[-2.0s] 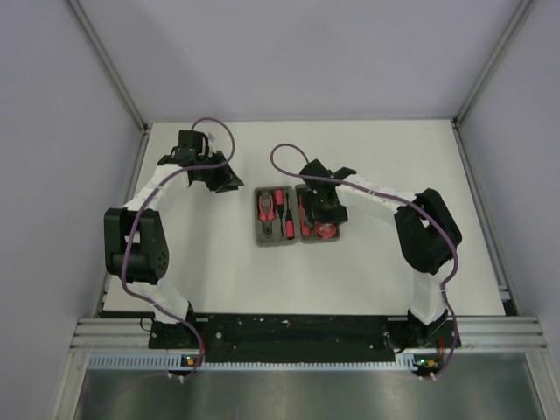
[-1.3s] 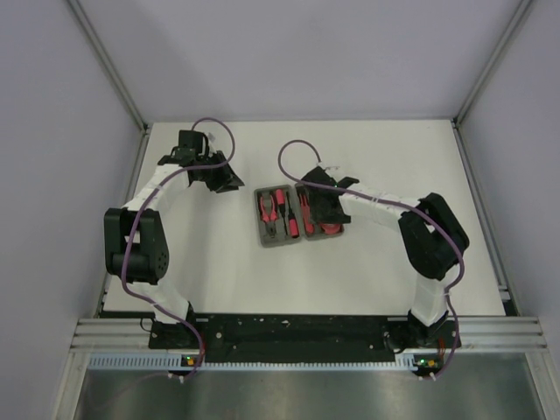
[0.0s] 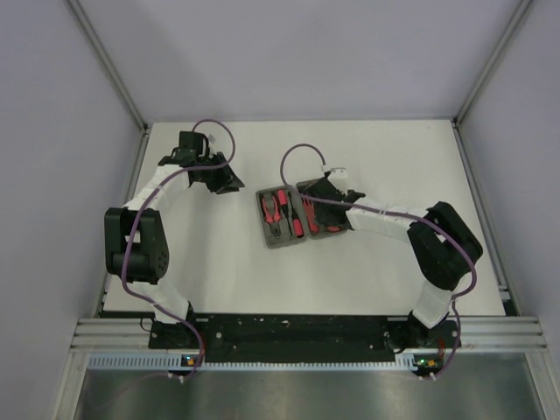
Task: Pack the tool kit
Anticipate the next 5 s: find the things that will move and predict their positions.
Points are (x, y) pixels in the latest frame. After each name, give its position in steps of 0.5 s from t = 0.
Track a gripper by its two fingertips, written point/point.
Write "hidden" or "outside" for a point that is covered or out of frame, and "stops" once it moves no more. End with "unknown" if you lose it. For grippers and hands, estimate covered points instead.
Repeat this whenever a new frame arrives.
robot's left gripper: (239, 188)/(243, 185) (239, 188)/(243, 185) (239, 192)/(245, 187) (255, 215)/(260, 211) (262, 221)/(265, 218) (263, 220)/(266, 218) stops

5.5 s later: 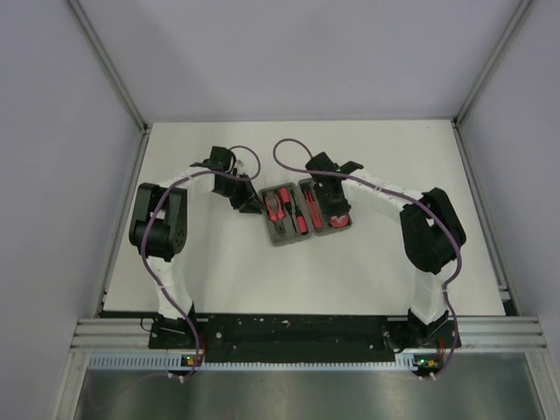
grey tool case with red tools: (305, 210) (305, 210) (305, 210) (305, 210) (305, 210) (304, 210) (305, 211) (297, 210) (292, 207) (290, 205) (279, 204)
robot's left gripper: (262, 211)/(266, 209) (262, 211)/(266, 208) (261, 204)/(267, 199) (244, 182)/(254, 173) (226, 196)/(244, 180) (223, 196)/(240, 179) (231, 204)/(245, 187) (247, 207)/(260, 193) (262, 213)/(270, 206) (262, 209)/(267, 205) (251, 202)/(257, 199)
robot's right gripper: (330, 217)/(338, 215) (336, 222)/(340, 221) (333, 217)/(341, 217) (299, 209)/(313, 202) (274, 246)/(282, 238) (269, 245)/(276, 238) (270, 242)/(271, 241) (265, 238)/(266, 237) (260, 231)/(261, 231) (259, 230)/(270, 222) (315, 198)/(329, 197)

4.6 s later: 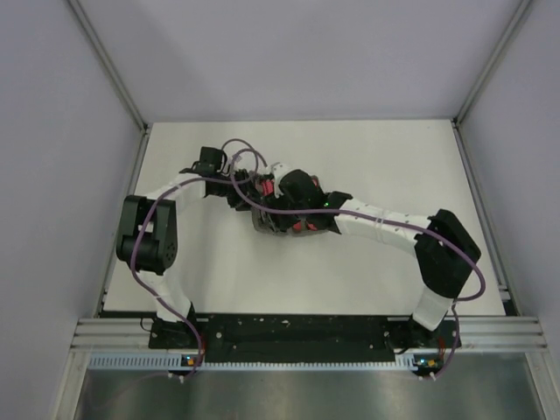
grey tool case with red tools: (290, 204) (275, 205) (260, 204) (253, 202) (252, 202) (257, 205) (260, 204) stops
robot's left gripper: (261, 207)/(266, 203) (245, 202)/(252, 199) (234, 200)/(242, 198) (227, 194)/(235, 193) (225, 195)/(235, 193) (237, 192)/(252, 188) (250, 194)/(266, 187) (242, 200)/(258, 190) (233, 215)/(250, 206) (238, 215)/(252, 208) (241, 214)/(253, 208)
robot's right gripper: (267, 222)/(279, 214) (324, 201)/(336, 202) (314, 215)/(324, 216) (290, 214)/(299, 214) (284, 214)/(290, 214) (283, 214)/(289, 214) (309, 209)/(316, 210) (303, 204)/(321, 206) (270, 190)/(289, 189) (274, 200)/(288, 199) (277, 199)/(280, 199)

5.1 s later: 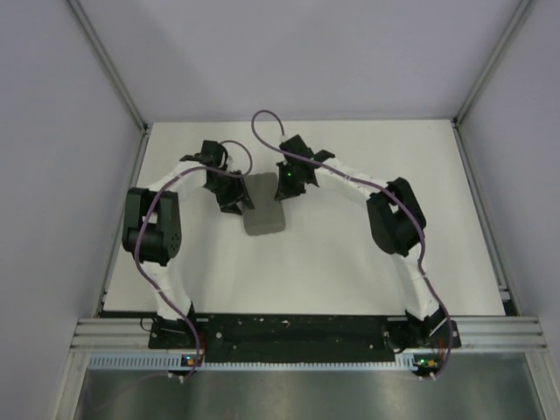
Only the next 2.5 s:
robot's left gripper: (242, 214)/(254, 208) (238, 212)/(256, 204) (211, 187)/(237, 176) (167, 188)/(201, 180) (147, 196)/(184, 188) (149, 196)/(185, 189)
robot's right gripper: (278, 199)/(279, 199) (276, 192)/(285, 192) (327, 169)/(341, 171) (394, 174)/(410, 180) (439, 180)/(460, 191) (435, 186)/(456, 197)

